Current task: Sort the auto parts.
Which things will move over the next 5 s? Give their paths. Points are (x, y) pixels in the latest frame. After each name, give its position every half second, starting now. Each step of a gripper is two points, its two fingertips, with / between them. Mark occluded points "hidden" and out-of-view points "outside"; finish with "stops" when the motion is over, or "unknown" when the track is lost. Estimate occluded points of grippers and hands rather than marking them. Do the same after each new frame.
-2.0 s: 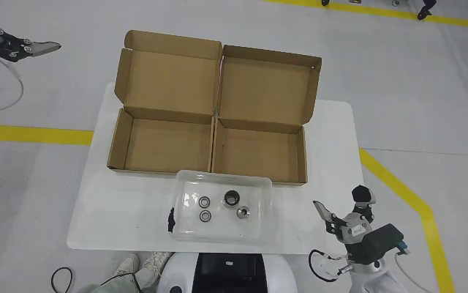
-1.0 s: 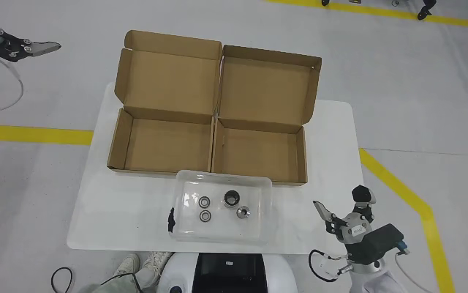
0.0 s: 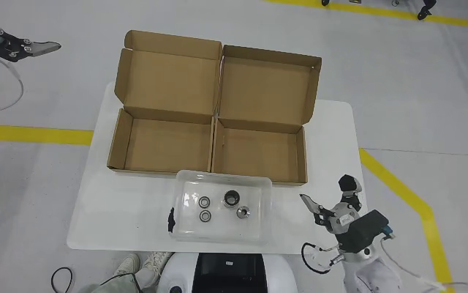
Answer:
robot's right gripper: (299, 198)/(345, 174) (277, 195)/(312, 157) (248, 201)/(270, 156) (240, 203)/(258, 157) (240, 203)/(258, 157) (231, 212)/(244, 163) (222, 221)/(229, 176) (226, 219)/(234, 181) (225, 218)/(232, 185) (224, 211)/(229, 191) (222, 208)/(225, 194)

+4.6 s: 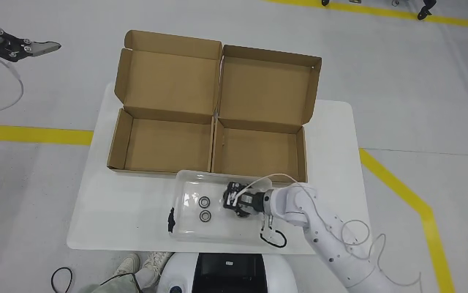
dark ribbed metal cylinder: (231, 198) (225, 191) (218, 185) (211, 165) (215, 142) (232, 124) (236, 126) (229, 119) (231, 120) (236, 130) (238, 137)
robot's right gripper: (225, 208)/(228, 194) (220, 207)/(223, 193) (214, 199)/(215, 182) (209, 179)/(210, 159) (212, 160)/(214, 135) (235, 146)/(238, 115) (235, 150)/(239, 120) (222, 133)/(228, 112) (222, 131)/(229, 117) (229, 139)/(234, 126) (230, 147)/(236, 136)

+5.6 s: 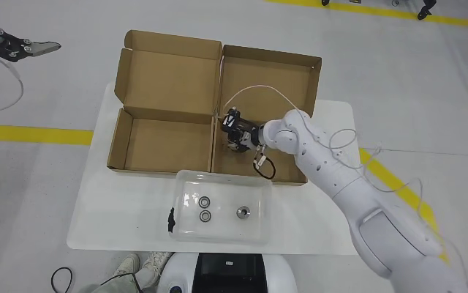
robot's right gripper: (229, 147)/(234, 137) (228, 149)/(237, 133) (226, 147)/(238, 121) (228, 166)/(235, 136) (240, 189)/(247, 161) (245, 209)/(251, 162) (245, 210)/(251, 162) (242, 226)/(243, 175) (247, 234)/(243, 195) (251, 234)/(247, 197) (242, 228)/(235, 191)

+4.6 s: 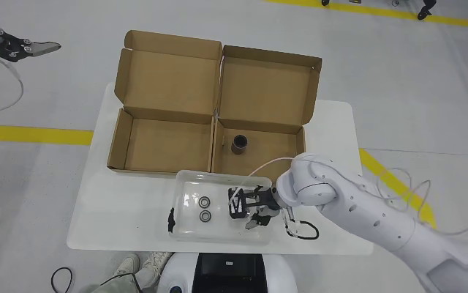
silver metal cylinder: (243, 212) hidden (243, 212) (243, 212) (243, 212) (242, 212) (234, 204) (221, 192) (224, 174) (237, 165) (247, 158)
robot's right gripper: (250, 232)/(246, 196) (241, 229)/(233, 189) (238, 232)/(235, 191) (242, 231)/(241, 195) (242, 233)/(242, 198) (241, 217)/(241, 210) (229, 212)/(229, 207) (217, 200)/(218, 193) (222, 184)/(224, 176) (244, 171)/(246, 162) (247, 171)/(249, 161)

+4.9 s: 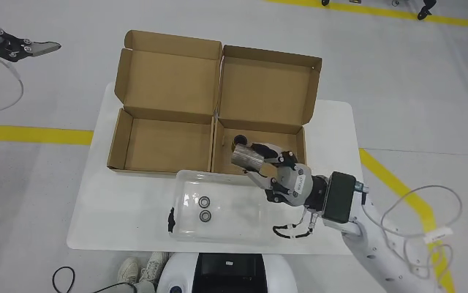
robot's right gripper: (247, 171)/(250, 161) (232, 174)/(234, 165) (222, 175)/(223, 168) (245, 154)/(248, 149) (249, 154)/(253, 150) (248, 156)/(251, 152) (248, 157)/(251, 154) (241, 162)/(257, 149) (238, 162)/(270, 135) (225, 183)/(253, 139) (212, 202)/(231, 152)

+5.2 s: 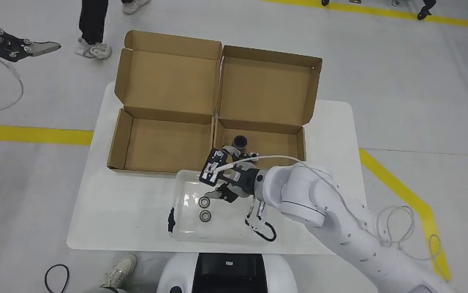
robot's right gripper: (207, 200)/(227, 150) (207, 200)/(228, 150) (209, 209)/(226, 160) (205, 218)/(216, 178) (205, 220)/(209, 190) (201, 219)/(205, 192) (198, 216)/(202, 189) (197, 215)/(201, 189) (202, 214)/(207, 190) (202, 215)/(206, 193) (201, 203)/(202, 197)

